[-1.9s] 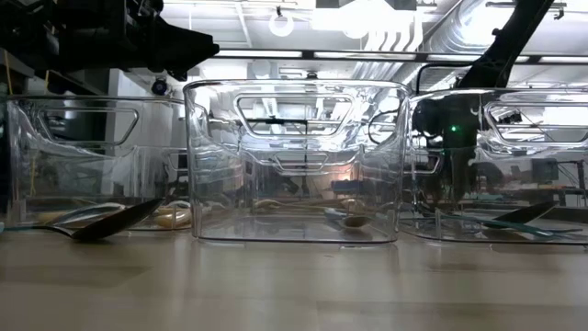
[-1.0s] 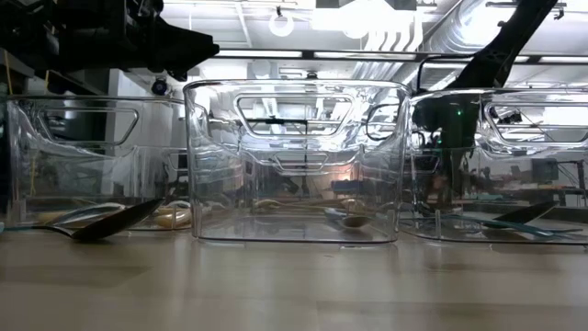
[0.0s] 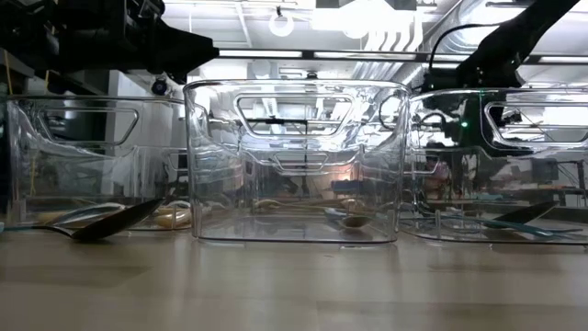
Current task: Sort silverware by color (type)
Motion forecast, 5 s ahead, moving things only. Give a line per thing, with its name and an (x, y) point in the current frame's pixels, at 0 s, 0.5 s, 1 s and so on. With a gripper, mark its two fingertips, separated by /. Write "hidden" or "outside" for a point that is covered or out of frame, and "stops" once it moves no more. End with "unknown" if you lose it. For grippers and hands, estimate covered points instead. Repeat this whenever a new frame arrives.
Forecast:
small spoon with light blue handle: (464, 212) (464, 212) (464, 212) (464, 212) (448, 181) (377, 94) (333, 70) (309, 75) (300, 100) (287, 140) (285, 150)
robot's right gripper: (458, 189)/(475, 188) (461, 213)/(478, 211) (465, 213)/(467, 213) (464, 213)/(466, 213) (442, 178)/(442, 178) (355, 103)/(355, 103) (318, 66)/(318, 66) (316, 48)/(316, 48) (311, 98)/(309, 99) (298, 149)/(296, 150) (290, 154)/(289, 155)

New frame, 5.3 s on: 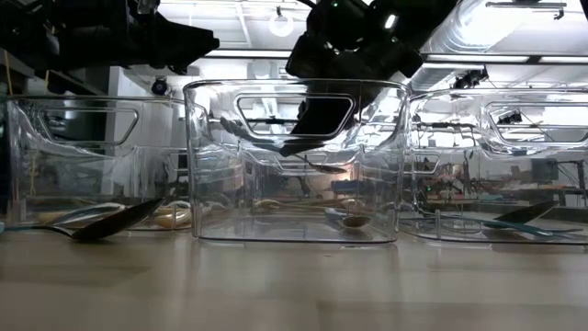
small spoon with light blue handle: (284, 150) (283, 188) (283, 218) stops
robot's left gripper: (219, 42)/(214, 36) (219, 42)/(214, 36) (218, 39)/(213, 33) (214, 30)/(209, 24) (214, 30)/(209, 24) (216, 19)/(210, 10) outside outside outside outside outside
robot's right gripper: (286, 152)/(285, 153) (284, 152)/(281, 154) (306, 115)/(306, 115) (357, 34)/(359, 41) (362, 47)/(366, 53) (362, 50)/(365, 56) (362, 55)/(366, 61) (365, 80)/(369, 86) stops

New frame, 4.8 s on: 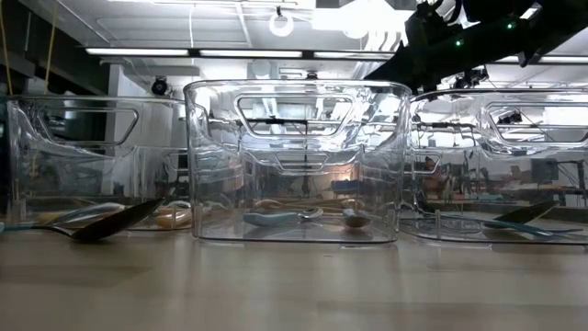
small spoon with light blue handle: hidden hidden hidden (148, 11) (207, 15) (237, 37) (240, 29) (260, 53) (279, 78) (289, 93) (287, 96)
robot's left gripper: outside outside outside outside outside (242, 44)/(241, 44) (242, 30)/(241, 30) (243, 29)/(243, 28) (294, 63)/(294, 62) (292, 91)/(292, 91) (291, 97)/(290, 98)
robot's right gripper: (365, 82)/(369, 88) (365, 82)/(369, 88) (365, 82)/(369, 87) (365, 82)/(369, 87) (363, 71)/(367, 77) (353, 39)/(354, 48) (341, 35)/(341, 43) (341, 32)/(341, 40) (339, 33)/(339, 41) (339, 37)/(339, 45) (338, 39)/(339, 47)

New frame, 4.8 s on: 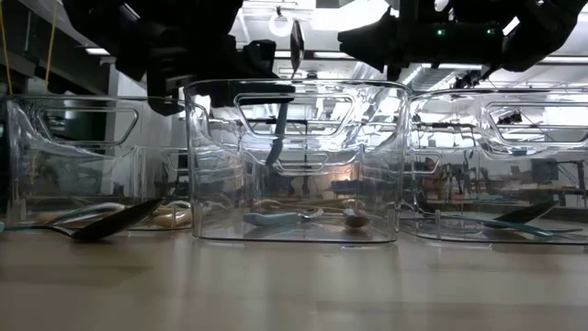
small spoon with light blue handle: (286, 95) (288, 97) (259, 218) stops
robot's left gripper: (291, 97)/(291, 97) (294, 97)/(289, 100) (287, 81)/(277, 83) (204, 22)/(194, 15) (185, 19)/(179, 12) (185, 20)/(179, 12) (185, 20)/(179, 12) (189, 27)/(183, 20) outside outside outside
robot's right gripper: (338, 39)/(339, 47) (338, 40)/(339, 48) (338, 43)/(339, 50) (338, 43)/(339, 51) (337, 40)/(338, 47) (336, 48)/(337, 54) (336, 48)/(337, 54) (336, 48)/(337, 54) (336, 47)/(337, 53) (336, 55)/(337, 61) (336, 55)/(337, 61)

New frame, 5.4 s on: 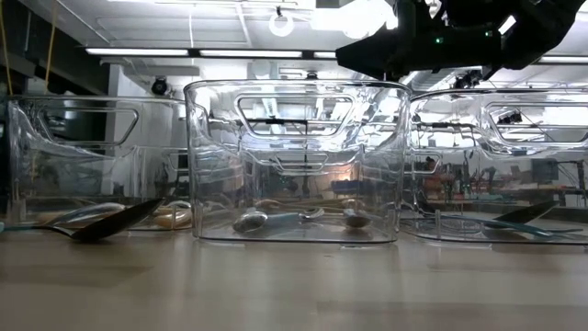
small spoon with light blue handle: (0, 227) (0, 227) hidden hidden hidden hidden (232, 18) (254, 32) (288, 39) (296, 40) (295, 41)
robot's left gripper: outside outside outside outside outside outside (228, 36)/(228, 36) (244, 42)/(244, 42) (293, 57)/(293, 57) (297, 61)/(297, 61) (293, 68)/(293, 68)
robot's right gripper: (336, 55)/(337, 61) (336, 55)/(337, 61) (336, 55)/(337, 61) (336, 55)/(337, 61) (336, 54)/(337, 60) (336, 51)/(337, 58) (337, 37)/(338, 45) (336, 44)/(337, 52) (317, 41)/(317, 50) (290, 38)/(290, 47) (284, 36)/(285, 44)

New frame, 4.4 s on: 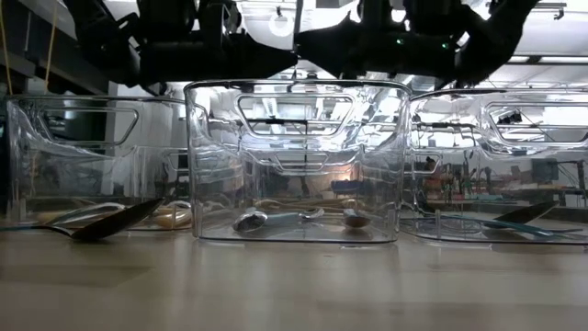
small spoon with light blue handle: (297, 40) (295, 40) (294, 41) (298, 40) (302, 41) (300, 61) (301, 102) (302, 143) (302, 159) (304, 180) (309, 222)
robot's left gripper: (296, 60)/(296, 60) (296, 68)/(296, 68) (293, 65)/(293, 65) (287, 67)/(286, 63) (244, 34)/(241, 27) (241, 44)/(240, 38) (233, 30)/(231, 23) (232, 32)/(230, 25) (232, 35)/(230, 28) stops
robot's right gripper: (296, 41)/(296, 49) (282, 36)/(282, 45) (285, 39)/(286, 44) (289, 52)/(289, 53) (296, 43)/(296, 44) (291, 68)/(291, 68) (301, 138)/(297, 138) (304, 168)/(300, 167) (303, 168)/(299, 167) (305, 169)/(301, 168) (312, 171)/(299, 168)

